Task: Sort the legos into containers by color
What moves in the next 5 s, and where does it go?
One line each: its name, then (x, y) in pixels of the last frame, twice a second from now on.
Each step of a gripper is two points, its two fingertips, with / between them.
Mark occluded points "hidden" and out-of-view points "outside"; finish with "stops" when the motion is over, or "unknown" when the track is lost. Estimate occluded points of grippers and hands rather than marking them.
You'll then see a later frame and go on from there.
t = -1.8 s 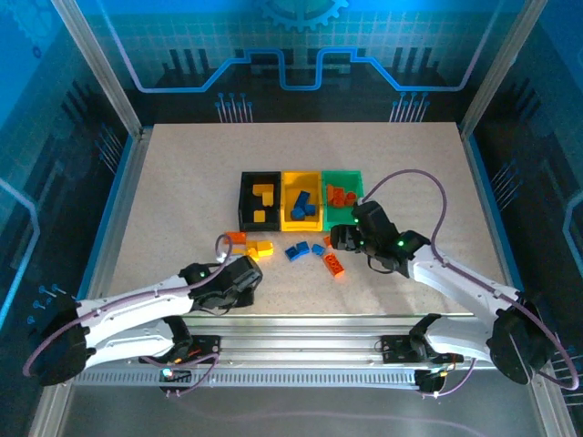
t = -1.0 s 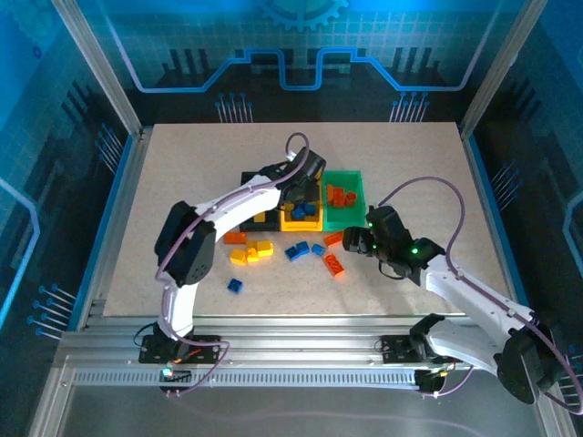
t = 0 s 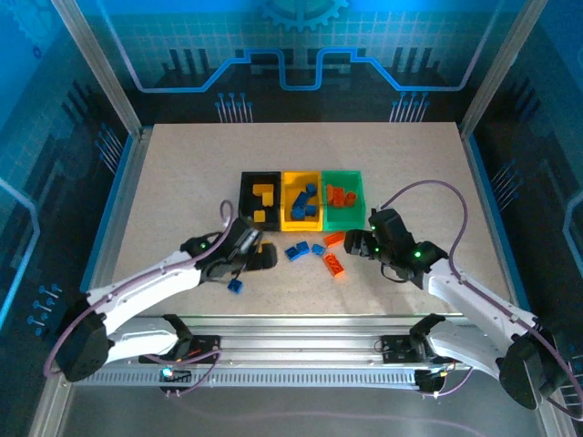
small blue lego brick: (235, 286) (235, 286) hidden hidden hidden (294, 193) stops
long orange lego brick: (333, 265) (333, 265) (333, 265) (333, 265) (333, 265) (333, 265) (333, 265) (335, 267) hidden (341, 203) (343, 209)
robot's left gripper: (241, 258)/(270, 255) (224, 284)/(246, 278) (226, 286)/(238, 283) (274, 218)/(286, 216) (295, 188)/(312, 186) (297, 182)/(329, 178) (262, 239)/(293, 234) (232, 261)/(261, 251) (226, 270)/(254, 259) (222, 271)/(250, 258) (219, 260)/(241, 246)
robot's right gripper: (351, 238)/(377, 241) (350, 237)/(375, 241) (350, 237)/(375, 240) (350, 237)/(375, 241) (351, 238)/(377, 242) (339, 253)/(364, 253) (325, 263)/(345, 258) (331, 265)/(340, 263) (339, 205)/(349, 204) (334, 188)/(357, 189) (324, 202)/(347, 201)

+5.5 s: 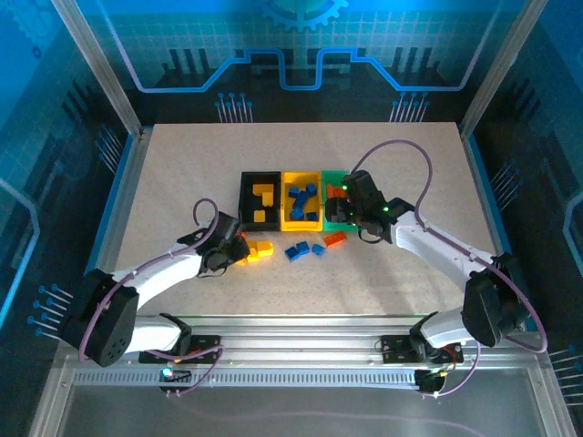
small yellow lego brick: (239, 257) (239, 259) hidden (239, 259) hidden (268, 201) (270, 207) stops
small yellow lego brick: (252, 255) (252, 255) (252, 252) (252, 249) (252, 249) (252, 249) (252, 249) hidden hidden hidden (240, 268)
robot's left gripper: (223, 257)/(241, 249) (216, 270)/(242, 259) (223, 258)/(243, 253) (217, 256)/(237, 250) (224, 255)/(237, 252) (256, 191)/(269, 188) (250, 186)/(280, 177) (242, 237)/(270, 232) (237, 247)/(253, 242) (244, 246)/(255, 243) (225, 264)/(248, 258)
robot's right gripper: (333, 208)/(356, 208) (333, 210)/(356, 211) (336, 211)/(359, 213) (336, 211)/(359, 212) (336, 211)/(359, 212) (339, 217)/(362, 219) (342, 221)/(366, 223) (337, 237)/(360, 237) stops

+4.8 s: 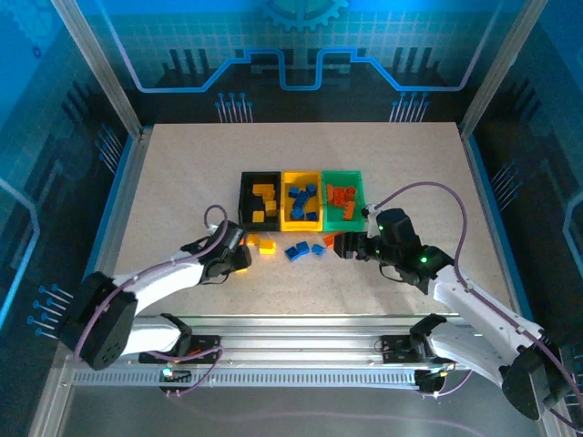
small yellow lego brick: (241, 267) (239, 269) hidden hidden (251, 208) hidden hidden hidden (250, 212) stops
robot's left gripper: (231, 260)/(244, 256) (225, 268)/(241, 264) (237, 263)/(246, 261) (255, 191)/(264, 189) (244, 186)/(264, 180) (249, 183)/(280, 174) (238, 257)/(267, 248) (234, 261)/(262, 252) (231, 263)/(258, 253) (228, 264)/(254, 253) (226, 265)/(253, 254)
robot's right gripper: (337, 240)/(359, 238) (337, 239)/(359, 238) (338, 239)/(360, 237) (340, 238)/(363, 236) (342, 237)/(366, 236) (344, 238)/(368, 237) (331, 255)/(355, 253) (309, 241)/(324, 237) (296, 265)/(309, 259) (300, 260)/(324, 251) (303, 262)/(319, 255)

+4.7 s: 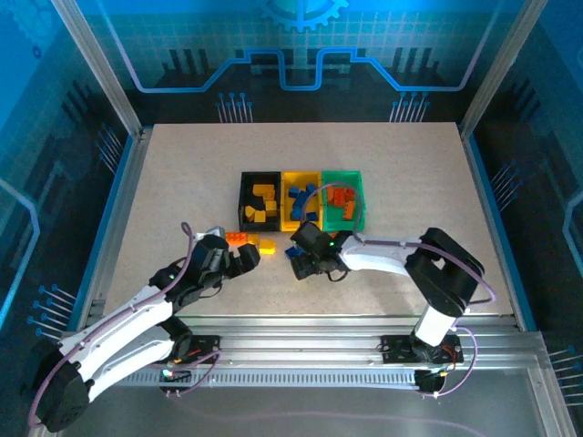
robot's left gripper: (227, 264)/(254, 253) (226, 265)/(253, 254) (227, 265)/(254, 254) (223, 268)/(250, 257) (219, 261)/(245, 247) (218, 263)/(244, 249) stops
robot's right gripper: (301, 267)/(325, 258) (306, 260)/(317, 256) (298, 215)/(309, 213) (285, 190)/(308, 186) (292, 242)/(319, 233) (277, 254)/(301, 242) (278, 254)/(300, 243) (300, 274)/(324, 262) (312, 273)/(326, 266) (305, 241)/(315, 237) (294, 198)/(317, 193)

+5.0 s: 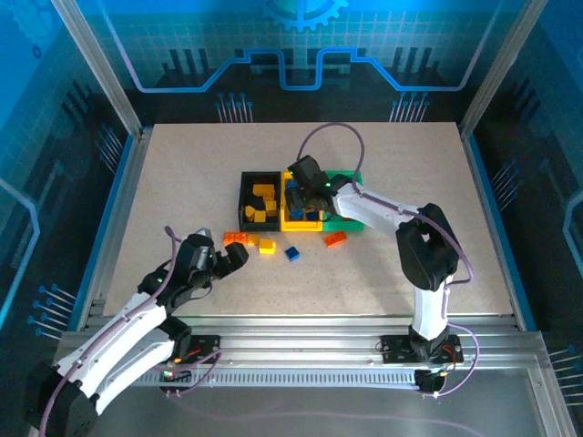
small yellow lego brick: (267, 247) (267, 247) (267, 247) (267, 247) hidden hidden hidden hidden (259, 199) stops
small blue lego brick: (292, 254) hidden hidden hidden hidden hidden (310, 209) stops
robot's left gripper: (217, 266)/(242, 252) (217, 266)/(242, 252) (216, 266)/(241, 252) (219, 261)/(246, 249) (242, 248)/(270, 245) (257, 245)/(276, 246) (267, 234)/(280, 234) (252, 192)/(272, 187) (260, 190)/(292, 185) (235, 243)/(265, 237) (231, 249)/(261, 243)
robot's right gripper: (294, 198)/(317, 193) (284, 244)/(309, 234) (287, 250)/(299, 245) (294, 207)/(305, 205) (291, 191)/(317, 187) (314, 208)/(341, 206) (324, 218)/(351, 216) (333, 239)/(361, 238) (327, 250)/(355, 247) (323, 234)/(351, 237) (344, 243)/(364, 247)

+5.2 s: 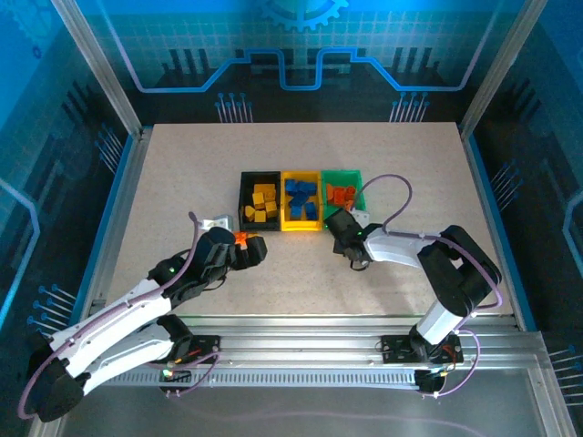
long orange lego brick: (235, 239) (235, 239) (235, 239) (235, 239) (235, 239) (244, 243) hidden (242, 248) hidden hidden hidden
robot's left gripper: (231, 250)/(260, 243) (227, 253)/(257, 246) (212, 261)/(240, 249) (202, 252)/(221, 236) (203, 249)/(219, 236) (217, 255)/(235, 243) (205, 248)/(229, 230) (191, 249)/(216, 231) (175, 250)/(200, 231) (171, 240)/(193, 221) (174, 240)/(196, 222)
robot's right gripper: (344, 242)/(361, 245) (354, 246)/(364, 247) (346, 209)/(356, 210) (329, 188)/(354, 191) (334, 200)/(357, 202) (331, 204)/(353, 206) (260, 243)/(287, 235) (233, 240)/(264, 231) (238, 249)/(269, 242) (232, 248)/(264, 246) (246, 244)/(273, 247)

